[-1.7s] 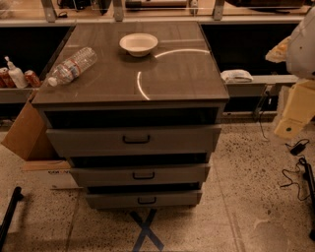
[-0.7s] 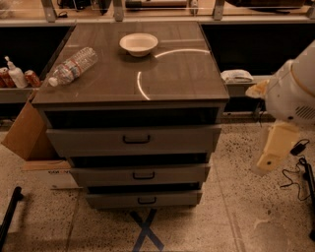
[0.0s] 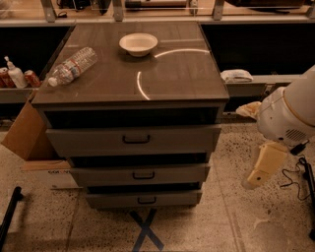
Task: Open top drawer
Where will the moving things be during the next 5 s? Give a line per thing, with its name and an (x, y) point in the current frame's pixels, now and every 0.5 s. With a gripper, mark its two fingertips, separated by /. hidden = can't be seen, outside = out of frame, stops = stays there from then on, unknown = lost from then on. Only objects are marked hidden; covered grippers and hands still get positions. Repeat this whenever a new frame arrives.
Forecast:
gray drawer with black handle: (134, 134) (134, 134) (134, 134) (134, 134) (134, 134) (134, 134) (134, 134) (134, 134) (134, 137) (134, 143) (134, 145)
robot gripper: (236, 111)/(246, 188) (226, 119)/(237, 192) (215, 124)/(227, 192) (202, 129)/(216, 192) (190, 133)/(204, 191) (184, 126)/(201, 182) (178, 123)/(196, 176) (175, 123)/(189, 172) (175, 130)/(184, 162) (177, 142)/(181, 157) (178, 146)/(182, 159)

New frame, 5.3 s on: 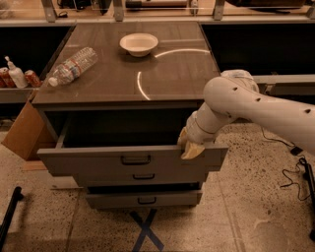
gray drawer with black handle: (134, 145) (134, 144) (134, 143) (134, 143) (134, 143) (134, 150) (133, 157) (133, 158) (133, 159) (133, 166) (132, 174)
robot gripper: (178, 145)/(182, 158) (178, 142)/(184, 161) (178, 130)/(190, 170) (176, 127)/(194, 176) (172, 140)/(187, 176) (174, 152)/(185, 178) (177, 164)/(183, 181) (179, 166)/(185, 182) (180, 168)/(185, 185) (182, 178)/(187, 195) (185, 194)/(188, 212)

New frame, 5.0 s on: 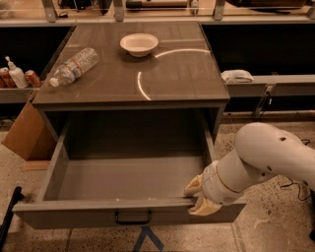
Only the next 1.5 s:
robot gripper: (185, 194)/(188, 212) (184, 195)/(188, 212) (188, 173)/(198, 217) (191, 150)/(208, 221)

